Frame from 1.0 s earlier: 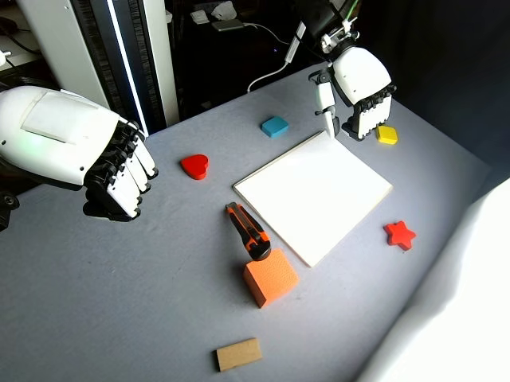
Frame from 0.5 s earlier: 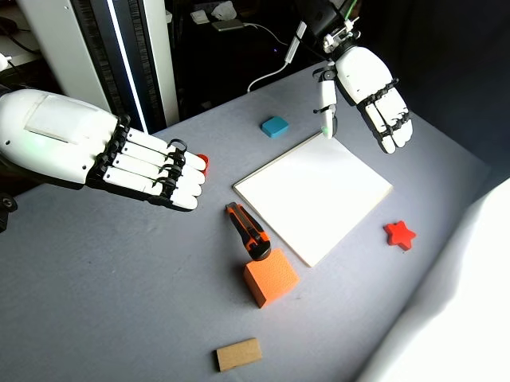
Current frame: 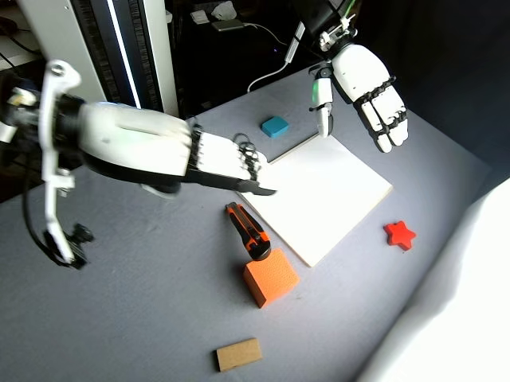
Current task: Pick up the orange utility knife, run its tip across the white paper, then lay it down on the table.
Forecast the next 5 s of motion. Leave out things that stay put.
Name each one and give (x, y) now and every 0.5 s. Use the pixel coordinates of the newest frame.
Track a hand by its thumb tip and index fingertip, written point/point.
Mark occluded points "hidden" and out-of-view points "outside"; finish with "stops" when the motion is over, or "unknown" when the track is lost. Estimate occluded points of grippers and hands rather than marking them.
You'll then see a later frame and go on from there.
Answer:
orange and black utility knife: (249, 232) (249, 232) (249, 232) (249, 232) (249, 232) (249, 232) (249, 232) (250, 230) (259, 223) (268, 217) (277, 212)
orange cube: (270, 278) (270, 278) (270, 278) (270, 278) (270, 278) (270, 278) (270, 278) (270, 281) (268, 286) (267, 290) (266, 291)
left robot hand: (171, 193)/(265, 165) (179, 210)/(262, 182) (196, 227)/(270, 204) (207, 234)/(276, 213) (217, 241)/(280, 221) (227, 247)/(284, 227) (236, 245)/(283, 228) (241, 243)/(269, 232) (248, 242)/(274, 230) (256, 240)/(280, 227) (268, 236)/(289, 222)

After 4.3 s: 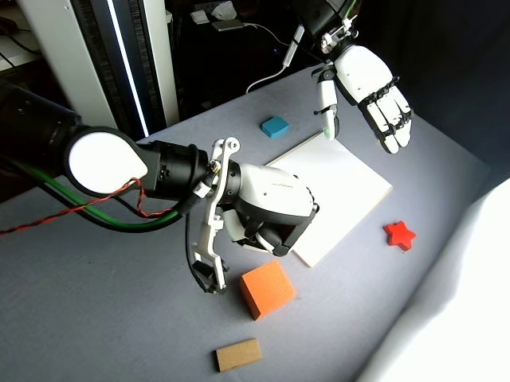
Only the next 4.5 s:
orange and black utility knife: (265, 219) (274, 214) (283, 210) (288, 210) (280, 224) (243, 224) (212, 229) (213, 249) (225, 263) (225, 263)
orange cube: (267, 289) (266, 291) (266, 292) (265, 297) stops
left robot hand: (252, 241)/(277, 229) (263, 238)/(285, 224) (275, 234)/(294, 219) (281, 236)/(299, 220) (272, 250)/(291, 233) (237, 242)/(258, 226) (207, 240)/(230, 225) (200, 253)/(228, 240) (200, 247)/(255, 229) (186, 215)/(245, 211)

